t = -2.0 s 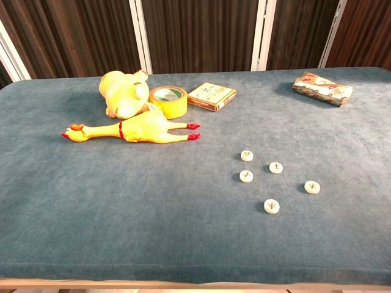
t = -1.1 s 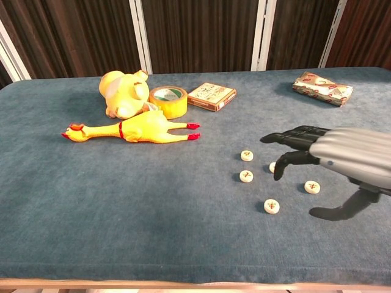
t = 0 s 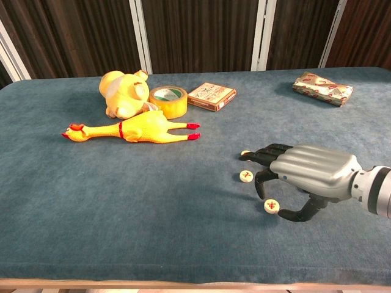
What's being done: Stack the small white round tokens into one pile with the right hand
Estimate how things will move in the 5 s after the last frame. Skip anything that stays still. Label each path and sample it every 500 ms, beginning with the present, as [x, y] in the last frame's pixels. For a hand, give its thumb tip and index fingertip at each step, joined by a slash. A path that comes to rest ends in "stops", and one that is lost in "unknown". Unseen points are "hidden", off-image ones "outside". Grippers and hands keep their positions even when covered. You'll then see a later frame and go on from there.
white round token: [272, 206] [272, 208] [254, 179] [248, 168] [246, 171] stops
white round token: hidden hidden [276, 168] [276, 168] hidden [276, 168] [276, 168] [276, 167] [263, 164] [245, 163] [247, 167]
robot hand: [279, 213]/[263, 197] [277, 213]/[266, 201] [259, 185]/[250, 173] [252, 174]/[245, 162] [251, 176]/[242, 164] [255, 174]/[242, 159] [269, 174]/[260, 162] [277, 174]/[269, 163] [265, 171]/[257, 160] [247, 171]/[239, 160] [248, 175]/[241, 163]

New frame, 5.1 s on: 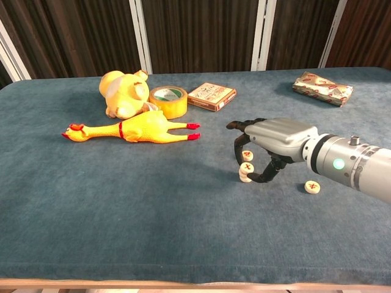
white round token: [247, 156] [247, 156] [247, 156] [247, 156] [247, 156] [245, 155] [243, 153] [248, 164] [244, 165] stops
robot hand: [248, 176]/[241, 164] [251, 170]/[237, 154] [257, 152]/[247, 138] [252, 161]/[242, 147] [248, 163]/[242, 152] [246, 162]/[240, 151] [243, 160]/[238, 149] [249, 172]/[241, 160] [249, 170]/[237, 156] [269, 169]/[252, 150] [309, 191]/[290, 174]

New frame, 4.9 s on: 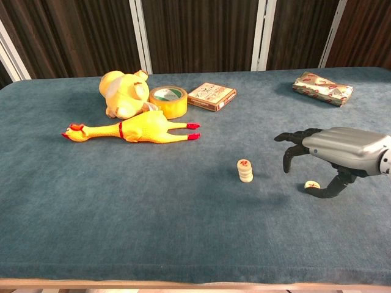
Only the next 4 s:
white round token: [312, 187] [312, 187] [312, 187] [305, 184] [267, 161] [248, 157] [244, 161] stops
robot hand: [306, 190]/[287, 172] [318, 196]/[301, 180] [317, 195]/[304, 183] [308, 190]/[298, 179] [269, 168]/[261, 157] [249, 163]/[241, 152] [245, 166]/[236, 154] [273, 157]/[250, 121] outside

